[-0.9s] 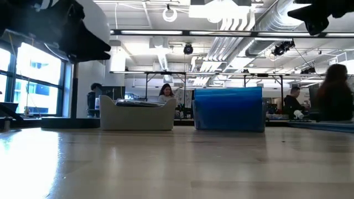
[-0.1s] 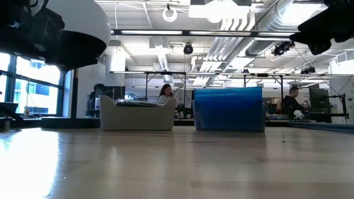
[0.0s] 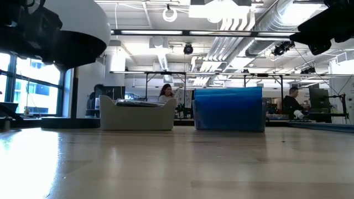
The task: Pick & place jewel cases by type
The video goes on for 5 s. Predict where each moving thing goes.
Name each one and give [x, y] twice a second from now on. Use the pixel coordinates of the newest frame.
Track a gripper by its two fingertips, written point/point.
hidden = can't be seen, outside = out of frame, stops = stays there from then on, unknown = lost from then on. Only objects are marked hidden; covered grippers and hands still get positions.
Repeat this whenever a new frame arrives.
robot's left gripper: [96, 53]/[93, 45] [91, 49]/[83, 40] stops

